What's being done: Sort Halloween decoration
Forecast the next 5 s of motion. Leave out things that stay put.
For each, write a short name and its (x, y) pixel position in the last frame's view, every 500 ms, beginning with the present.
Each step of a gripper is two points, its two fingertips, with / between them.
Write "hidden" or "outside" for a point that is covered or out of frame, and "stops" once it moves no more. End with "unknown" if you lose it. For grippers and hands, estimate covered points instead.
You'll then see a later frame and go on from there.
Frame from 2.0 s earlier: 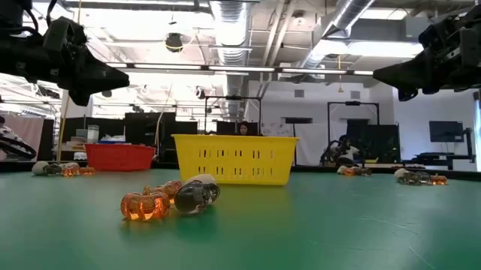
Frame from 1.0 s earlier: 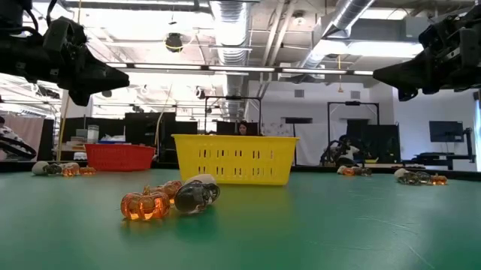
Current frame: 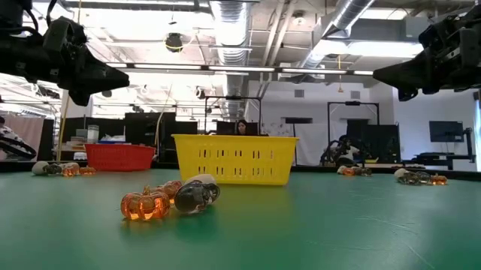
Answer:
white skull: (401, 175) (401, 175) (401, 175) (401, 175) (401, 175) (401, 175) hidden (391, 171) (313, 141) (248, 133) (222, 165)
robot's left gripper: (129, 82)/(128, 79) (129, 81)/(129, 79) (132, 72)/(132, 69) (136, 76)/(137, 74) (136, 80)/(136, 76) (135, 85)/(136, 82) stops
robot's right gripper: (371, 80)/(370, 80) (371, 72)/(370, 73) (356, 77)/(356, 78) (365, 96)/(366, 98) (392, 142)/(399, 142) (395, 167)/(403, 164) (401, 181)/(410, 177) (396, 178)/(399, 177) (282, 110)/(285, 115) (235, 130)/(239, 134) (242, 114)/(248, 120)

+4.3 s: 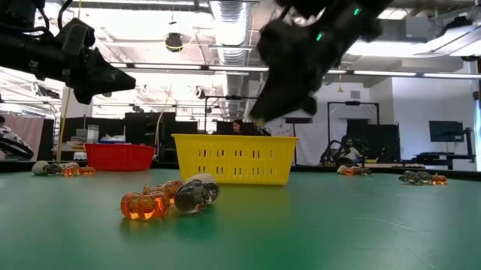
white skull: (259, 121) (233, 153) (217, 172) stops
dark translucent skull: (366, 172) (366, 172) (366, 172) (366, 172) (366, 172) (366, 172) (366, 172) (362, 164) (356, 150) (351, 140) hidden
robot's right gripper: (252, 118)/(255, 123) (235, 126)/(242, 132) (277, 104)/(283, 105) (346, 147)/(356, 144) (352, 165)/(366, 163) (352, 167)/(367, 165) (354, 169)/(369, 166) (357, 175)/(370, 173) (357, 169)/(363, 169) (352, 117)/(358, 123) outside

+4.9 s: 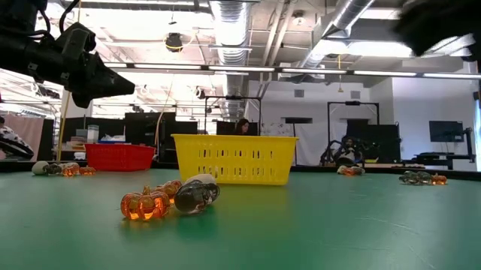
orange translucent pumpkin: (438, 180) (438, 180) (438, 180) (438, 180) (438, 180) (438, 180) (428, 178) (383, 159) (244, 115) (150, 112) hidden
robot's right gripper: outside outside outside (434, 150)/(448, 143) (434, 154)/(437, 149) (440, 178)/(444, 172) (439, 185)/(442, 181) (399, 161)/(402, 161) (229, 98)/(232, 102) (139, 106)/(143, 108) (137, 122)/(143, 126)

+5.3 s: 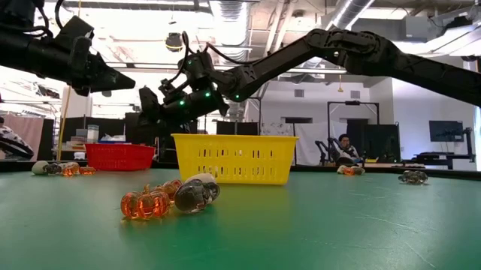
orange translucent pumpkin: (87, 171) (87, 171) (87, 171) (87, 171) (87, 171) hidden hidden (114, 141) (122, 127) hidden hidden
robot's left gripper: (134, 85)/(135, 84) (130, 92)/(128, 89) (104, 134)/(105, 133) (86, 145)/(90, 143) (86, 162)/(92, 162) (84, 172)/(89, 174) (82, 176)/(84, 176) (125, 131)/(127, 132) (118, 129)/(123, 130) (115, 123)/(123, 118) (60, 132)/(43, 124)
robot's right gripper: (135, 120)/(146, 128) (195, 78)/(203, 85) (265, 58)/(271, 60) (288, 31)/(290, 39) (290, 23)/(290, 31) (292, 29)/(292, 37) (292, 28)/(293, 36) (292, 28)/(293, 36) (292, 28)/(293, 36) (294, 32)/(294, 40) (293, 32)/(294, 40)

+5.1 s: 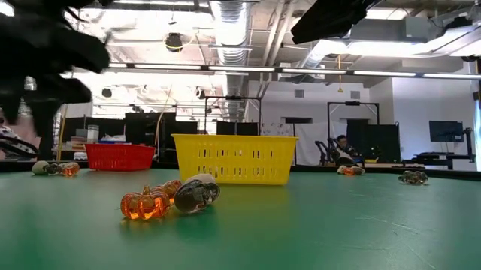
white skull: hidden hidden hidden hidden hidden (131, 35) (208, 124) hidden hidden hidden hidden
robot's left gripper: (34, 132)/(5, 119) outside outside outside outside (151, 47)/(141, 43) (209, 128)/(207, 127) (216, 107)/(211, 100) (176, 66)/(171, 58) (156, 77)/(147, 69) (154, 81)/(145, 74)
robot's right gripper: (293, 32)/(294, 40) (294, 32)/(294, 40) (293, 31)/(294, 39) (293, 31)/(294, 39) (293, 31)/(294, 39) (293, 31)/(294, 40) (298, 42)/(299, 49) (298, 44)/(299, 51) (266, 121)/(274, 123) (259, 160)/(271, 163) (262, 165)/(272, 166)

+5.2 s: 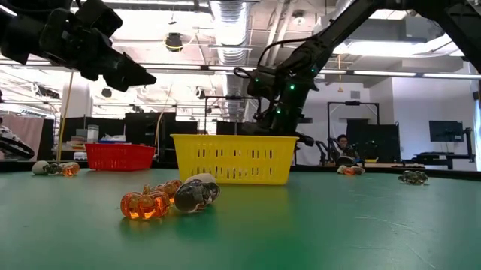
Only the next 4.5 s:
robot's left gripper: (155, 79)/(146, 71) (154, 82)/(145, 74) (154, 82)/(145, 75) (154, 82)/(145, 75) (154, 85)/(144, 77) (153, 85)/(144, 77) (155, 81)/(145, 76) (163, 53)/(154, 48) (163, 53)/(154, 48) (162, 58)/(153, 51)
robot's right gripper: (264, 166)/(273, 167) (268, 175)/(275, 175) (259, 154)/(266, 155) (259, 161)/(270, 162) (261, 168)/(271, 169) (265, 167)/(270, 167) (313, 92)/(319, 96) outside outside outside

